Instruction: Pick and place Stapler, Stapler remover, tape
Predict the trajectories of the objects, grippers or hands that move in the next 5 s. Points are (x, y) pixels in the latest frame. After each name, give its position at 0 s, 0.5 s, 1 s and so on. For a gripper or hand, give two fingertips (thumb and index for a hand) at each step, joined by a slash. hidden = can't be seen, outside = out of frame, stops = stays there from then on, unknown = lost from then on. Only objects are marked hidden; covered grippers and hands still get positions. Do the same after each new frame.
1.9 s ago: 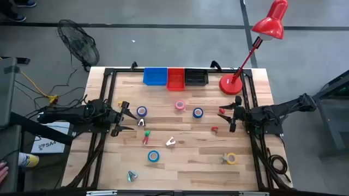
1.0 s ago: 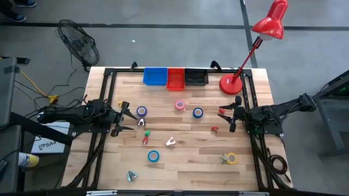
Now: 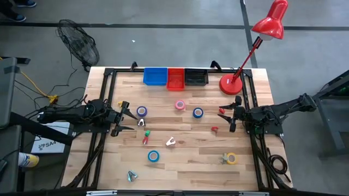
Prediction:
robot's right gripper: (217, 114)/(219, 108) (217, 114)/(219, 108) (217, 114)/(219, 108) (217, 114)/(219, 108) (217, 114)/(219, 107) (217, 113)/(219, 108) (217, 111)/(220, 107) (222, 109)/(227, 107) (223, 113)/(228, 110) (220, 112)/(225, 109) (219, 112)/(224, 109)

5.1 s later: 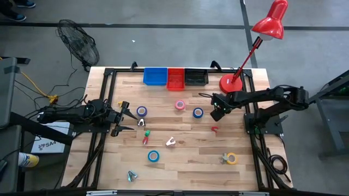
hand on the right: outside outside outside (203, 192)/(213, 185) (198, 187)/(208, 177) (199, 188)/(209, 179) outside outside outside outside outside
robot's right gripper: (220, 112)/(223, 110) (218, 111)/(219, 110) (204, 86)/(205, 85) (200, 76)/(202, 75) (201, 79)/(204, 78) (200, 80)/(204, 77) (208, 89)/(212, 85) (222, 115)/(224, 109) (221, 126)/(222, 119) (218, 132)/(219, 126) (215, 133)/(216, 127)

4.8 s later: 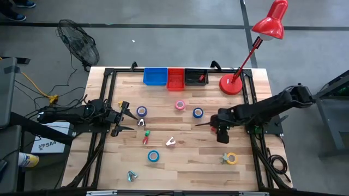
red staple remover: (215, 130) hidden hidden hidden hidden hidden hidden hidden (201, 82) stops
robot's right gripper: (216, 133)/(216, 127) (215, 132)/(216, 126) (215, 133)/(215, 127) (215, 131)/(215, 128) (202, 115)/(202, 113) (201, 82)/(202, 80) (196, 78)/(198, 77) (198, 79)/(200, 78) (197, 80)/(202, 78) (205, 88)/(210, 84) (217, 115)/(222, 111)

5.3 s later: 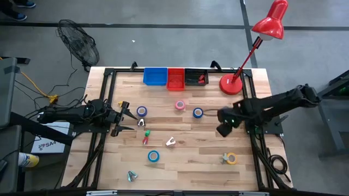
yellow tape roll: (231, 158) (231, 158) hidden hidden hidden hidden hidden hidden (193, 102) (174, 79) (174, 75)
robot's right gripper: (225, 132)/(229, 128) (233, 150)/(236, 145) (231, 157)/(234, 152) (231, 164)/(234, 159) (229, 168)/(230, 161) (230, 165)/(230, 162) (233, 160)/(233, 159) (219, 137)/(219, 136) (186, 103)/(186, 102) (168, 79)/(169, 79) (169, 77)/(170, 77)

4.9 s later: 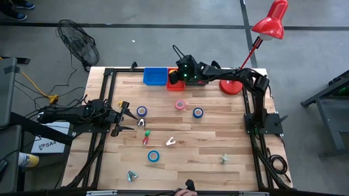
yellow tape roll: (174, 75) hidden (173, 84) stops
robot's right gripper: (169, 76)/(170, 76) (172, 81)/(173, 81) (174, 84)/(177, 83) (174, 86)/(177, 85) (191, 98)/(193, 95) (199, 105)/(201, 100) (202, 114)/(203, 108) (199, 112)/(202, 107) (199, 113)/(202, 108) (201, 111)/(202, 109) (195, 106)/(195, 105)

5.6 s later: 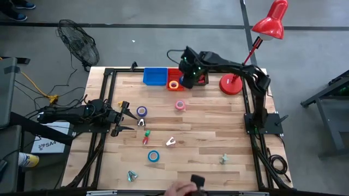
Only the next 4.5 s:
dark blue tape roll: (184, 80) (178, 71) hidden hidden hidden (176, 77) (176, 77) hidden hidden (176, 77)
hand on the right: (187, 195)/(196, 187) (180, 181)/(187, 167) (176, 178)/(182, 166) (174, 177)/(181, 164) (176, 176)/(183, 164) (178, 176)/(183, 164) (181, 182)/(187, 168) (170, 195)/(177, 186) outside outside
robot's right gripper: (184, 78)/(184, 77) (178, 69)/(179, 68) (178, 72)/(178, 71) (177, 72)/(179, 71) (176, 74)/(179, 72) (176, 78)/(179, 76) (176, 78)/(177, 74) (173, 90)/(173, 87) (179, 97)/(181, 94) (181, 105)/(184, 102)

